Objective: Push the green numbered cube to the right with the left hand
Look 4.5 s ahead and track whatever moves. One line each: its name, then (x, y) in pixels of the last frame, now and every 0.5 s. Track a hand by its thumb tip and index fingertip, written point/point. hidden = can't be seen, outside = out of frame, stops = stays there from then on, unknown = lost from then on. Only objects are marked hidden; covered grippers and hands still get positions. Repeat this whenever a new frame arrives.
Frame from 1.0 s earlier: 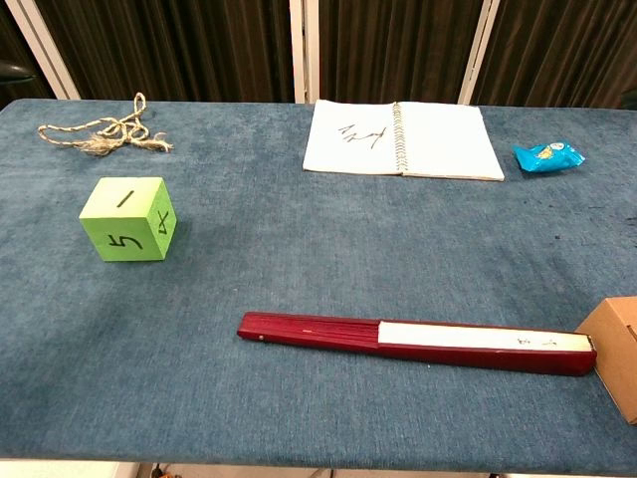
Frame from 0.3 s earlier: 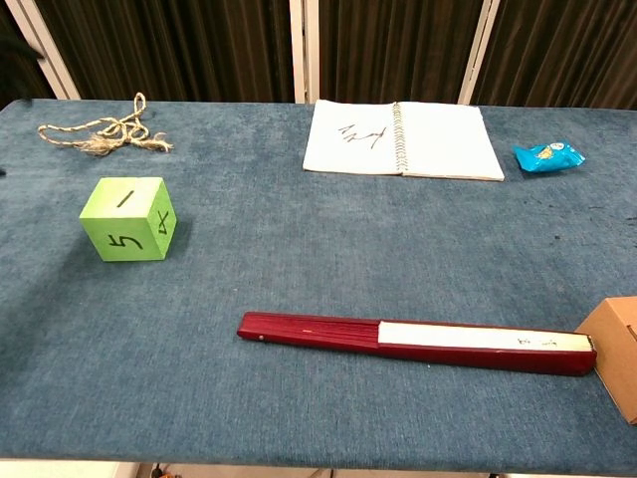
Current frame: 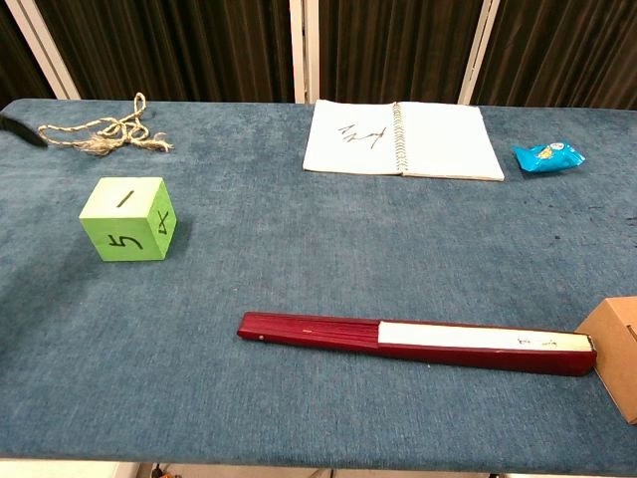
green numbered cube: (129, 218) (129, 218) (131, 216) (150, 210) (170, 201) (194, 198) (198, 205) (190, 214) stops
left hand: (0, 184)/(46, 145) (3, 241)/(60, 206) (55, 216)/(102, 190) (90, 198)/(134, 174) (137, 178)/(180, 159) (190, 176)/(236, 174) (180, 201)/(231, 202) (158, 210)/(215, 203) (142, 150)/(206, 105) outside

